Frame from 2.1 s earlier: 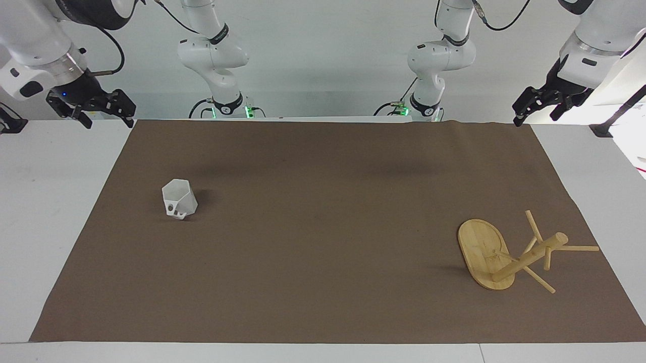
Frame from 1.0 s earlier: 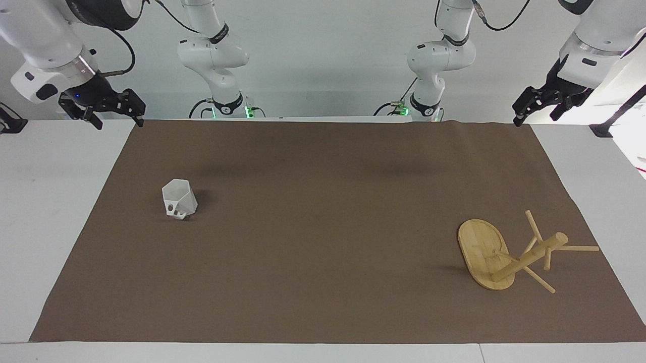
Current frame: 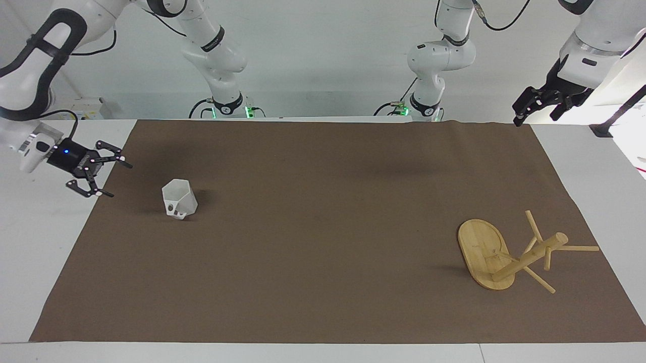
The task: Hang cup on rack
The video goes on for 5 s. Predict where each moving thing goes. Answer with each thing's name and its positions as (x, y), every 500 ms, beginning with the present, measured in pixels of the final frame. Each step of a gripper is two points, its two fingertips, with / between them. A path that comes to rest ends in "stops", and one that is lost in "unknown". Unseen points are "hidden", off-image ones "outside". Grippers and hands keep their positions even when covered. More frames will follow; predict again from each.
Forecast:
white faceted cup: (179, 199) (179, 199) (179, 199) (179, 199) (181, 200) (181, 201) (186, 201) (228, 198) (305, 200) (340, 192) (342, 192)
robot's left gripper: (519, 123)/(553, 117) (519, 123)/(553, 117) (519, 123)/(553, 117) (519, 123)/(553, 117) (519, 123)/(553, 117) (519, 123)/(553, 117) (519, 123)/(553, 117) (518, 126)/(550, 118) (421, 145)/(445, 130) (368, 162)/(388, 146) (357, 177)/(374, 164)
robot's right gripper: (115, 196)/(132, 169) (142, 209)/(156, 184) (157, 215)/(168, 191) (165, 214)/(175, 189) (178, 213)/(186, 188) (186, 214)/(193, 189) (194, 212)/(198, 191) (243, 211)/(244, 188) (323, 211)/(322, 188) (350, 204)/(349, 180) (351, 205)/(350, 181)

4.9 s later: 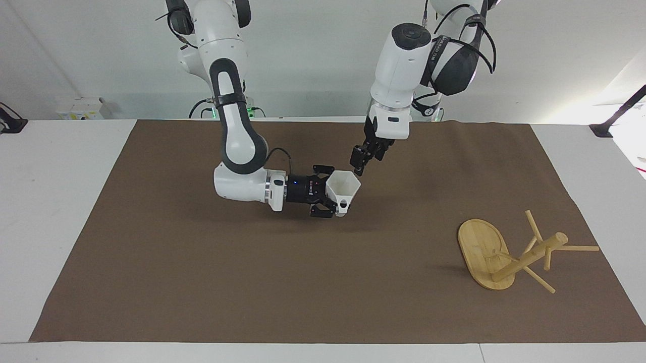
white faceted cup: (342, 192) (342, 193) (343, 194) (344, 195) (349, 202) (370, 218) (402, 220) (425, 214) (451, 232) (469, 246) (481, 252)
robot's left gripper: (359, 174)/(378, 160) (352, 183)/(366, 173) (353, 184)/(358, 183) (355, 185)/(356, 184) (355, 188)/(356, 187) (383, 209)/(384, 209) (414, 203)/(415, 203) (432, 200)/(432, 200) (456, 219)/(456, 219) (469, 231)/(470, 231) (480, 237)/(481, 236)
robot's right gripper: (351, 205)/(350, 181) (350, 206)/(350, 182) (351, 206)/(351, 183) (351, 207)/(351, 183) (333, 216)/(335, 186) (274, 218)/(276, 189) (219, 199)/(225, 169) (178, 200)/(194, 172) (133, 167)/(165, 148) (114, 122)/(152, 117) (114, 113)/(150, 113)

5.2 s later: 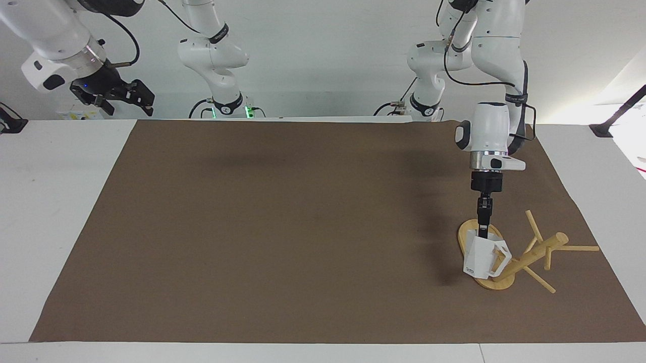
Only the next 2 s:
white faceted cup: (486, 254) (495, 262) stops
robot's left gripper: (484, 239)/(484, 238) (493, 245)/(492, 238) (510, 214)/(511, 195) (507, 160)/(528, 144) (506, 141)/(539, 137)

